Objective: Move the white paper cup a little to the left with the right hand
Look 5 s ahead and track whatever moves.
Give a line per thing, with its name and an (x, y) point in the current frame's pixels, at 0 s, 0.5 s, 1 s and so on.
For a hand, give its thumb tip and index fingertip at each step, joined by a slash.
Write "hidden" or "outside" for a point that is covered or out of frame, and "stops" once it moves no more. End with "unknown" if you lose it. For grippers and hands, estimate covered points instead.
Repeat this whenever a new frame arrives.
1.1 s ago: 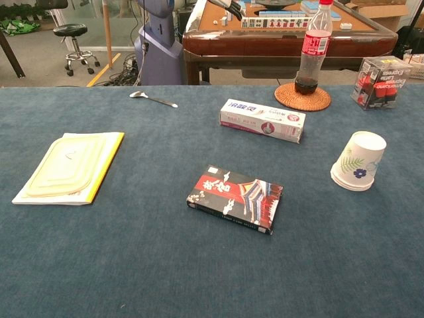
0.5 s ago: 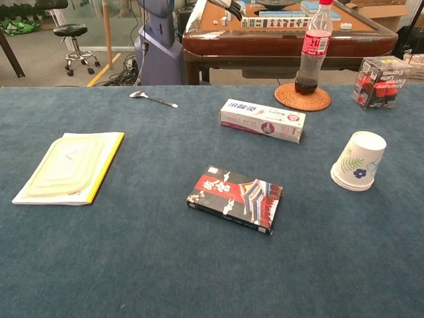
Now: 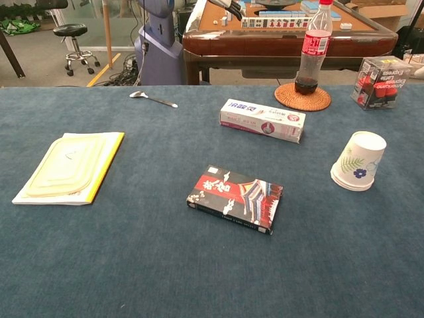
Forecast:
white paper cup with floral print: (358, 162) (358, 162) (356, 162) (333, 158) (310, 154) (293, 151) (284, 151) (284, 151) (284, 151) (268, 142) (266, 146)
right robot hand: outside (398, 159)/(369, 92) (379, 161)/(350, 100) (354, 160)/(329, 101) (324, 159)/(299, 96) (295, 155)/(270, 92) (270, 153)/(246, 89) (298, 154)/(268, 92) (299, 160)/(271, 101) (267, 150)/(245, 90) (289, 140)/(262, 73)

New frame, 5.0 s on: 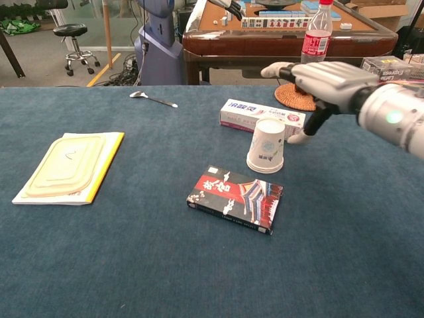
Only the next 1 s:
robot's right hand: (285, 109) outside outside

